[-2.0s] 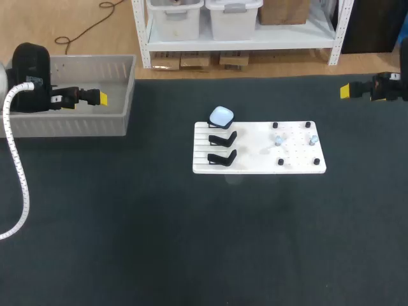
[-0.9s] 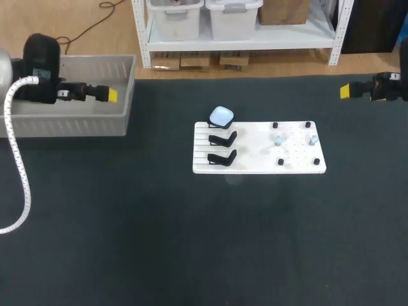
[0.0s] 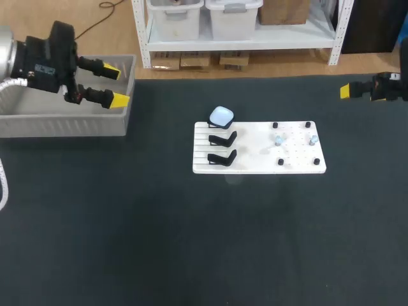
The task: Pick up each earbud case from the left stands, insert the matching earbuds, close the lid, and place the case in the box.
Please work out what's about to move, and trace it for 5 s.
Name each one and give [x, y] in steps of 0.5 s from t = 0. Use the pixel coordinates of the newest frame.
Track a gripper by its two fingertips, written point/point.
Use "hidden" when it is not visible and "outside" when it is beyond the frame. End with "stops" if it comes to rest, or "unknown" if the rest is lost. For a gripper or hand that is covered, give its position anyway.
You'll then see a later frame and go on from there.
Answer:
robot's left gripper: [119, 76]/[127, 100] [143, 74]/[146, 100] [166, 80]/[166, 105] [186, 90]/[183, 113] [194, 97]/[189, 118] [205, 102]/[199, 121] [210, 107]/[207, 121] [216, 112]/[214, 122] [220, 112]/[219, 123] stops

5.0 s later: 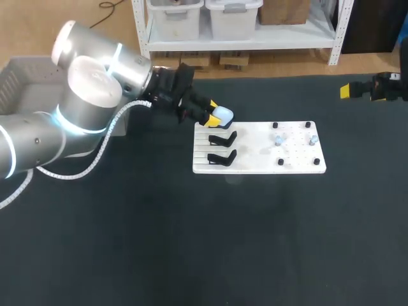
light blue earbud case: [221, 116] [221, 116] [221, 111] [217, 98] [212, 89] [212, 90] [220, 93] [230, 99] [230, 103] [229, 107] [229, 107]
robot's left gripper: [219, 113]/[219, 121] [219, 114]/[218, 122] [218, 113]/[218, 120] [214, 94]/[214, 100] [208, 88]/[208, 94] [205, 89]/[206, 96] [221, 92]/[220, 100] [228, 98]/[228, 106] [229, 101]/[228, 109] [228, 105]/[228, 113] [228, 105]/[228, 113]
robot's right gripper: [343, 95]/[371, 97] [343, 95]/[371, 97] [343, 95]/[371, 97] [343, 95]/[371, 97] [343, 95]/[371, 97] [343, 95]/[371, 97] [340, 96]/[368, 97] [318, 113]/[345, 107] [281, 118]/[310, 109] [269, 124]/[299, 113] [246, 123]/[278, 111]

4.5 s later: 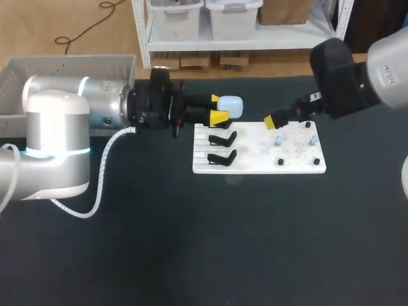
robot's right gripper: [269, 124]/[299, 113] [246, 123]/[278, 111] [236, 120]/[268, 110] [232, 117]/[264, 109] [232, 112]/[264, 104] [236, 95]/[269, 86] [287, 108]/[323, 92] [307, 136]/[342, 116] [307, 144]/[335, 123] [314, 144]/[326, 134] [312, 146]/[324, 136]

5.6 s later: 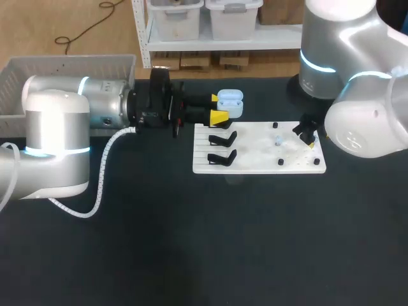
light blue earbud case: [230, 105] [230, 105] [230, 105] [230, 105] [230, 105] [230, 105] [230, 105] [231, 105] [234, 108] [238, 111] [238, 111]
light blue earbud: [314, 139] [314, 139] [314, 139] [315, 135] [315, 128] [303, 116] [288, 111] [277, 105] [266, 106] [255, 106] [251, 106]
robot's left gripper: [228, 105]/[228, 113] [228, 105]/[228, 113] [228, 105]/[228, 113] [228, 105]/[228, 113] [228, 105]/[228, 113] [228, 105]/[228, 113] [228, 105]/[228, 113] [228, 105]/[228, 114] [235, 112]/[235, 120] stops
robot's right gripper: [311, 145]/[323, 135] [312, 144]/[322, 136] [312, 143]/[321, 136] [314, 142]/[319, 138] [315, 131]/[322, 127] [298, 118]/[307, 116] [287, 115]/[296, 113] [274, 106]/[283, 105] [262, 103]/[270, 103] [253, 108]/[261, 108] [249, 108]/[258, 108]

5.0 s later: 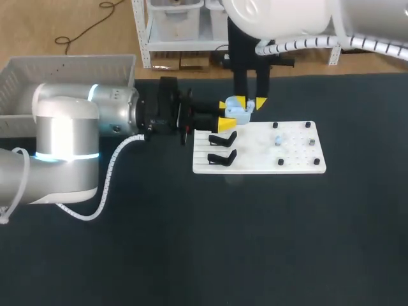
light blue earbud: [251, 106] [243, 102] [245, 103] [245, 103] [240, 101] [241, 103] [240, 105] [241, 106] [242, 108] [243, 110] [238, 111]
robot's right gripper: [249, 108]/[257, 109] [242, 103]/[250, 105] [243, 104]/[250, 106] [245, 103]/[252, 105] [240, 103]/[247, 105] [242, 103]/[249, 104] [241, 106]/[248, 107] [242, 107]/[249, 108] [231, 101]/[247, 104] [236, 84]/[280, 90] [274, 95]/[315, 101]

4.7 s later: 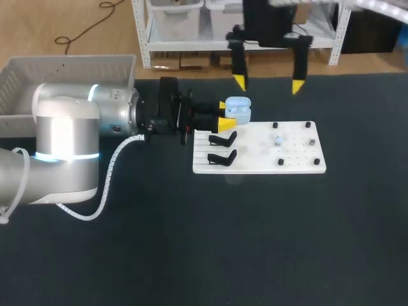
light blue earbud case: [238, 111] [229, 113] [221, 115] stops
light blue earbud: [244, 110] [235, 112] [226, 114] stops
robot's left gripper: [236, 112]/[235, 120] [230, 111]/[230, 119] [219, 116]/[218, 125] stops
robot's right gripper: [249, 89]/[295, 93] [283, 94]/[322, 103] [282, 103]/[316, 119] [277, 122]/[308, 134] [276, 131]/[298, 137] [274, 135]/[292, 140] [273, 133]/[290, 139] [265, 130]/[299, 143] [265, 129]/[300, 143] [260, 130]/[296, 140] [264, 132]/[299, 145]

